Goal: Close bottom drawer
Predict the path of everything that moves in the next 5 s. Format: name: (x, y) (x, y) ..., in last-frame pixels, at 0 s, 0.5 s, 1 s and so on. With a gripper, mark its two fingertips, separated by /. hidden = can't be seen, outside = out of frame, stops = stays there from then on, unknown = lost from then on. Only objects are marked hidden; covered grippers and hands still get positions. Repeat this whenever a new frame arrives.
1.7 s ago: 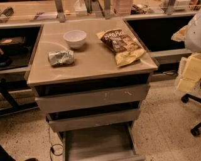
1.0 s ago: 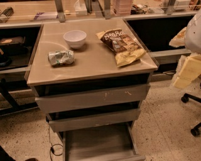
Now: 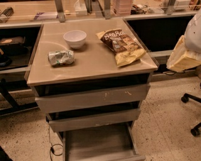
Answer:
robot gripper with yellow padded fingers: (168, 68)/(167, 65) (168, 68)/(167, 65) (166, 78)/(165, 75) (162, 97)/(161, 94) (154, 123)/(153, 120) (153, 126)/(152, 124) (146, 144)/(145, 142) (139, 160)/(139, 159) (138, 160)/(137, 160) (136, 160)/(135, 160) (136, 160)/(135, 160)

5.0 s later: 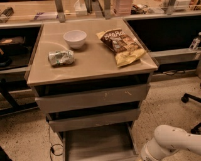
grey wooden drawer: (99, 145) (99, 145) (99, 145) (99, 145) (99, 145) (99, 144) (98, 142) (98, 141) stops
robot gripper with yellow padded fingers: (136, 160)/(135, 160) (133, 160)/(133, 160) (131, 160)/(131, 160) (129, 160)/(129, 160) (127, 160)/(127, 160) (125, 160)/(124, 160) (123, 160)/(122, 160) (121, 160)/(121, 160) (120, 160)/(119, 160) (119, 160)/(118, 159) (118, 159)/(117, 157)

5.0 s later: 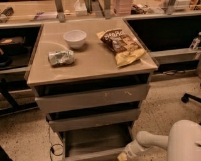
grey wooden drawer: (98, 141) (98, 140) (98, 140) (97, 137) (96, 135) stops
robot gripper with yellow padded fingers: (118, 159)/(117, 157) (118, 159)/(117, 157) (118, 159)/(117, 156) (116, 160)/(120, 151) (115, 160)/(122, 148) (115, 160)/(121, 149) (117, 160)/(118, 156) (117, 157)/(116, 155) (114, 154)/(113, 152) (113, 150)/(112, 149) (112, 149)/(111, 147)

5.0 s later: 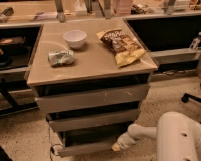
grey wooden drawer: (96, 134) (96, 134) (95, 130) (94, 127) stops
robot gripper with yellow padded fingers: (112, 149)/(111, 147) (112, 150)/(112, 147) (111, 154)/(115, 142) (109, 157)/(118, 138) (109, 156)/(117, 139) (111, 151)/(113, 146) (112, 148)/(111, 146) (111, 144)/(110, 143) (109, 142)/(109, 140) (109, 141)/(108, 139) (108, 142)/(110, 137)

